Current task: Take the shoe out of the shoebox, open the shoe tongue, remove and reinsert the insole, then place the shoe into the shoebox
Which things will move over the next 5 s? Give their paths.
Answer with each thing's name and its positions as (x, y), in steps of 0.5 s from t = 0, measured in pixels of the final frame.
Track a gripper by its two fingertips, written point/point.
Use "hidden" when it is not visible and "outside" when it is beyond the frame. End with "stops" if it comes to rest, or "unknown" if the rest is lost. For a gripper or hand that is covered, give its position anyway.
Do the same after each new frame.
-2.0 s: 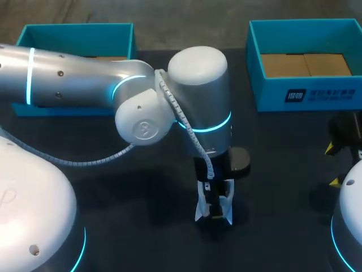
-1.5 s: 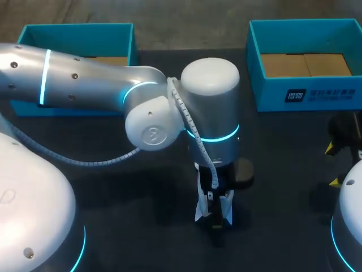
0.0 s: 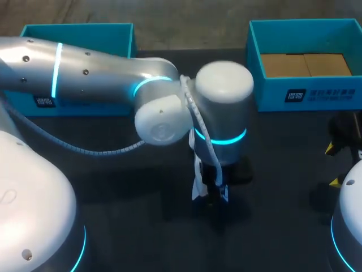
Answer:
white and beige sneaker: (210, 159) (191, 122) (174, 90) (163, 77) (125, 38) (99, 18) (82, 9) (73, 4) (72, 4) (72, 6) (68, 11)
robot's left gripper: (212, 198)/(213, 204) (194, 157)/(194, 161) (176, 122)/(176, 126) (166, 106)/(166, 110) (120, 56)/(120, 60) (90, 36)/(89, 39) (79, 29)/(78, 32) (46, 18)/(43, 21) (36, 16)/(31, 17) (28, 10)/(22, 10) (19, 12)/(14, 11)

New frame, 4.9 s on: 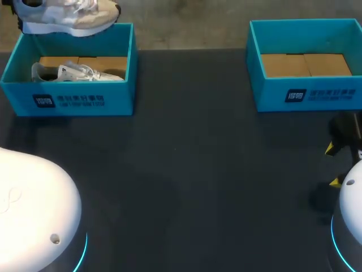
white and beige sneaker: (67, 12) (71, 13) (72, 24) (73, 30) (70, 30) (73, 37) (76, 44) (80, 48) (83, 51) (84, 54) (85, 57)
robot's left gripper: (18, 12)/(13, 11) (23, 10)/(17, 10) (29, 25)/(24, 24) (33, 29)/(28, 28) (27, 29)/(22, 29) (31, 36)/(26, 35) (35, 44)/(30, 43) (39, 48)/(35, 48) (44, 50)/(39, 49) (48, 55)/(43, 55) (49, 57)/(44, 57)

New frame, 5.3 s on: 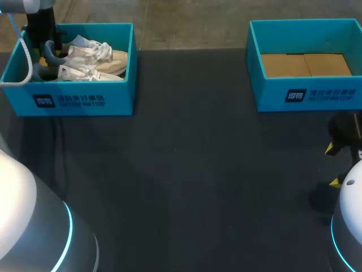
robot's left gripper: (56, 55)/(42, 54) (61, 46)/(37, 45) (55, 34)/(29, 34) (46, 42)/(20, 41) (39, 51)/(12, 49) (44, 63)/(18, 61) (44, 72)/(18, 69) (46, 77)/(23, 75) (45, 82)/(27, 81) (46, 83)/(30, 82) (42, 85)/(35, 85)

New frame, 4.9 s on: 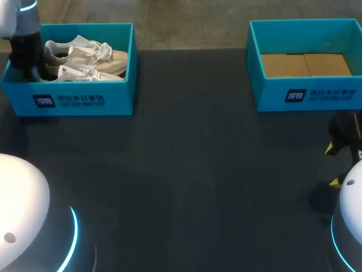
white sneaker with black logo: (78, 82) (75, 77) (72, 72) (69, 66) (66, 50) (62, 35) (65, 29) (94, 59) (124, 90) (154, 121) (185, 152)
robot's left gripper: (44, 85)/(34, 84) (42, 84)/(37, 84) (37, 77)/(32, 77) (27, 67)/(22, 67) (18, 50)/(12, 50) (9, 35)/(3, 35) (11, 30)/(5, 29) (36, 58)/(30, 57) (65, 89)/(58, 88) (101, 119)/(94, 118) (129, 146)/(123, 145)

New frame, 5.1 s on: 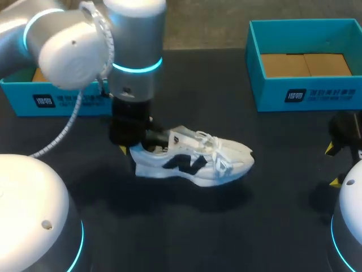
white sneaker with black logo: (191, 158) (201, 170) (211, 182) (215, 186) stops
robot's left gripper: (133, 152)/(126, 151) (148, 173)/(142, 172) (161, 184)/(155, 183) (165, 182)/(156, 181) (178, 172)/(147, 170) (163, 157)/(131, 163) (154, 147)/(123, 161) (141, 146)/(116, 170) (137, 145)/(123, 174) (135, 157)/(127, 186) (137, 159)/(131, 187)

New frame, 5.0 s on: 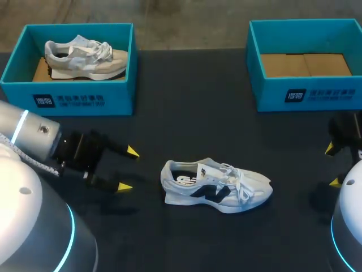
robot's left gripper: (137, 159)/(131, 187) (141, 164)/(135, 191) (148, 167)/(144, 194) (156, 166)/(152, 192) (160, 166)/(156, 191) (165, 168)/(161, 193) (170, 169)/(167, 194) (178, 172)/(174, 197) (185, 172)/(181, 198) (188, 173)/(185, 198) (188, 175)/(185, 196)

